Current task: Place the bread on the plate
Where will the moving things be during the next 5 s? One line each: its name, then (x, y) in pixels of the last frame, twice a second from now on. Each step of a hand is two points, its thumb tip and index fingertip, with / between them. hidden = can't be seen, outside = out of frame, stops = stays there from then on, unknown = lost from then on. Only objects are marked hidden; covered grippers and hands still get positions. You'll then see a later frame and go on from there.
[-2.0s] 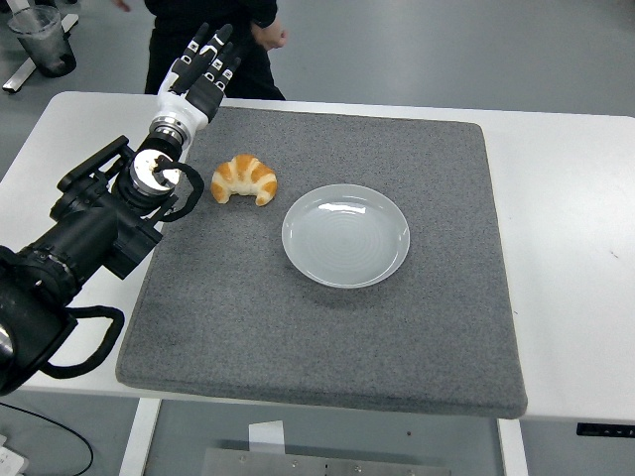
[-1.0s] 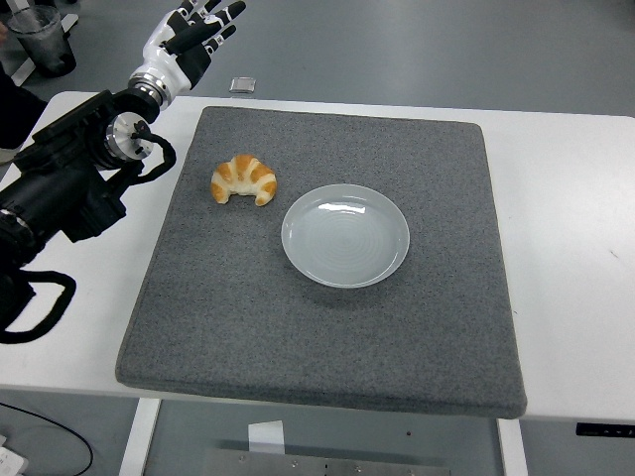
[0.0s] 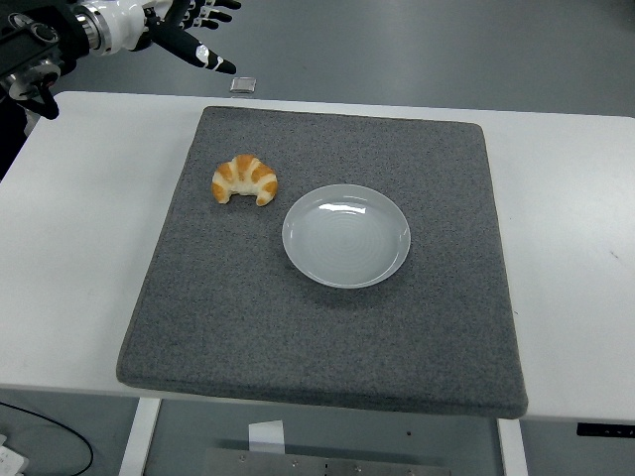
croissant: (244, 179) (244, 179) (244, 179) (244, 179) (244, 179) (244, 179) (244, 179) (244, 179) (244, 177) (246, 177) (259, 136)
black and white robot hand: (234, 70)/(239, 5) (232, 100)/(255, 26) (218, 149)/(257, 84) (222, 175)/(262, 113) (234, 188)/(271, 127) (244, 194)/(281, 134) (254, 203)/(289, 147) (254, 198)/(281, 160) (252, 194)/(275, 172) (256, 193)/(277, 172) (269, 151)/(292, 131)

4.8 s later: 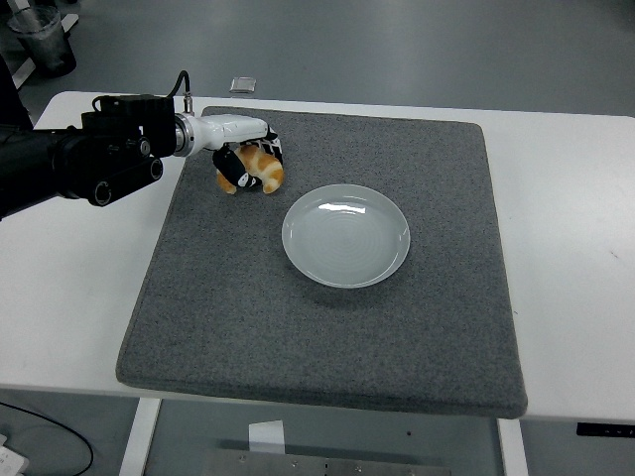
croissant: (250, 169) (270, 94) (302, 60) (339, 72) (369, 142) (357, 200) (344, 225) stops
black and white robot hand: (259, 182)/(282, 164) (282, 110)/(305, 87) (314, 78)/(342, 53) (351, 91)/(383, 68) (379, 160)/(413, 142) (365, 217)/(398, 201) (352, 240)/(382, 227) (350, 248)/(380, 235) (348, 246)/(377, 232) (347, 247)/(386, 223) (346, 248)/(403, 204)

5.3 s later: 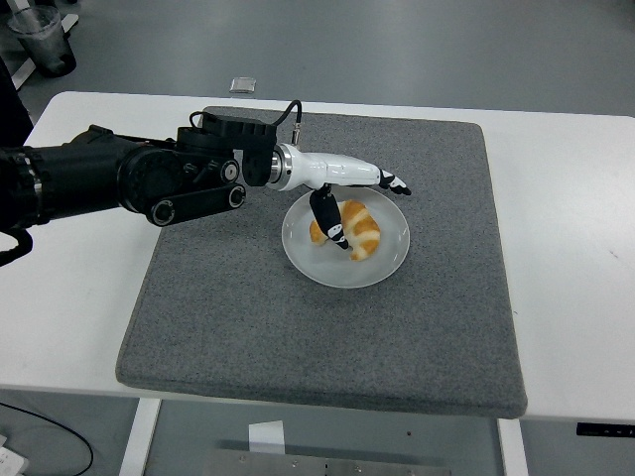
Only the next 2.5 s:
black and white robot hand: (347, 247)/(410, 193) (377, 187)/(423, 112) (366, 95)/(373, 19) (313, 41)/(287, 0) (264, 23)/(224, 10) (249, 37)/(213, 34)

